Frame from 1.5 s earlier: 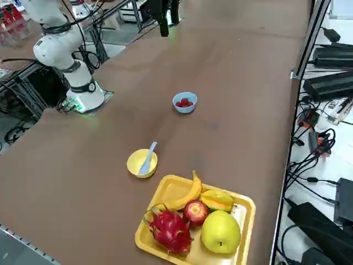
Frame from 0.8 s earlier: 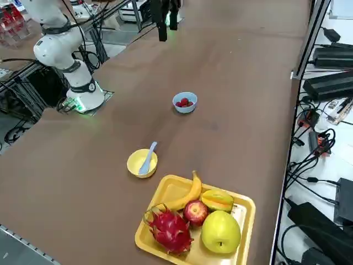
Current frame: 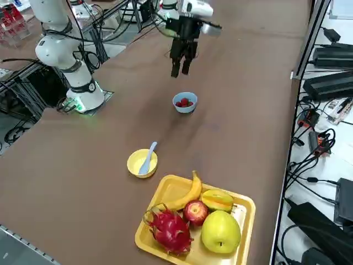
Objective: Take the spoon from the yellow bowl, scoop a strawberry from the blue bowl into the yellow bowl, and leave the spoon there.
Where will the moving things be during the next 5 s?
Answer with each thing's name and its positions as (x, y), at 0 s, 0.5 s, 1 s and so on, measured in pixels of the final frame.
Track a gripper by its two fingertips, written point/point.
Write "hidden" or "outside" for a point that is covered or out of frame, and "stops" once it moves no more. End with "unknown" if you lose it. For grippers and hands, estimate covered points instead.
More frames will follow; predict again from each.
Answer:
gripper: (174, 76)/(185, 74) (167, 98)/(176, 101) (165, 116)/(172, 122) (161, 129)/(167, 137) (157, 133)/(163, 142) (156, 137)/(161, 146) (153, 140)/(158, 148) (152, 141)/(156, 149) stops

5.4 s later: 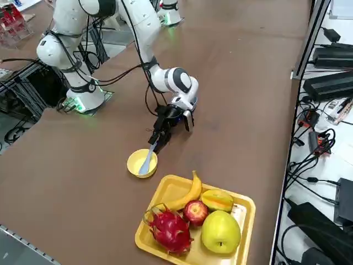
light blue plastic spoon: (147, 161) (147, 161) (147, 161) (147, 161) (147, 161) (147, 161) (147, 161) (147, 159) (147, 157) (156, 134) (166, 116)
gripper: (150, 144)/(154, 151) (150, 144)/(154, 151) (150, 145)/(153, 151) (150, 145)/(153, 151) (150, 145)/(153, 151) (150, 146)/(153, 151) (151, 147)/(153, 150) (153, 145)/(154, 147) (155, 140)/(155, 142) (163, 122)/(163, 124) (175, 90)/(176, 91)

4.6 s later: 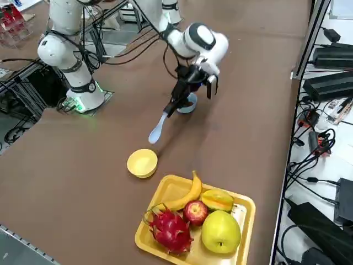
light blue plastic spoon: (158, 128) (169, 112) (179, 96) (190, 81) (192, 80) (192, 82) (192, 85) (192, 87) (191, 89) stops
gripper: (166, 114)/(166, 116) (178, 83)/(179, 84) (188, 68)/(189, 69) (192, 67)/(194, 67) (194, 66)/(195, 67) (195, 69)/(196, 69) (195, 71)/(196, 71) (194, 74)/(195, 75) (194, 76)/(195, 76) (193, 77)/(194, 78) (192, 79)/(193, 79)

